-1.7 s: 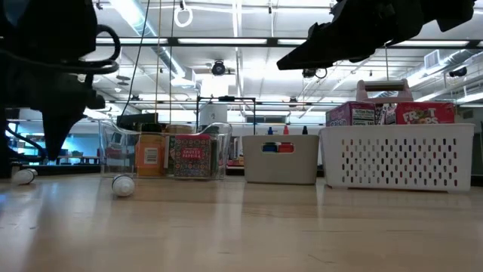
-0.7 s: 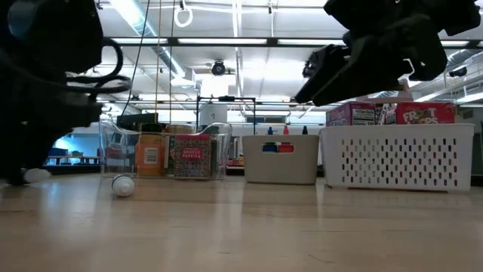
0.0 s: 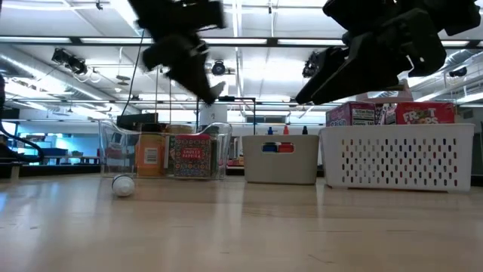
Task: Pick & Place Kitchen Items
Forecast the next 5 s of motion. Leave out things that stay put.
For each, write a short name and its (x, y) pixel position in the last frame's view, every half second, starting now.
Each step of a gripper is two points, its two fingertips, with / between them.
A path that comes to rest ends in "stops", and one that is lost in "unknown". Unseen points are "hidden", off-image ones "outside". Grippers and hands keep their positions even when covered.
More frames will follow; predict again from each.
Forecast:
small white bottle: (215, 91) (264, 101) (272, 131) hidden hidden hidden hidden hidden hidden hidden hidden
small white bottle: (123, 186) (123, 186) (123, 186) (123, 186) (123, 186) (123, 186) (123, 186) (147, 171) (207, 133) (259, 106) (277, 118)
robot's left gripper: (209, 101)/(207, 104) (271, 90)/(272, 90) (272, 137)/(273, 139) (268, 140)/(271, 143) (267, 77)/(267, 77) (211, 89)/(196, 85) (147, 154)/(119, 152) (137, 181)/(105, 181) (171, 179)/(161, 181) (265, 93)/(267, 93) (277, 114)/(279, 115)
robot's right gripper: (314, 100)/(298, 100) (311, 95)/(297, 100) (307, 91)/(296, 98) (311, 97)/(299, 104) (309, 94)/(298, 102) (308, 93)/(297, 101) (308, 93)/(297, 100) (308, 93)/(297, 100) (309, 94)/(298, 102) (344, 136)/(327, 136) (333, 124)/(315, 124)

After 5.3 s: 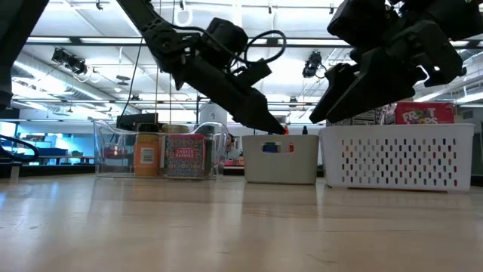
robot's left gripper: (280, 128)/(282, 130) (269, 90)/(274, 91) (208, 27)/(210, 24) (155, 23)/(155, 19) (134, 34)/(135, 31) (132, 50)/(133, 46) (134, 51)/(133, 46) (134, 74)/(131, 72) stops
robot's right gripper: (329, 119)/(312, 120) (306, 85)/(291, 89) (318, 15)/(303, 38) (355, 1)/(339, 22) (382, 27)/(366, 45) (402, 35)/(382, 53) (395, 43)/(376, 61) (395, 53)/(377, 69) stops

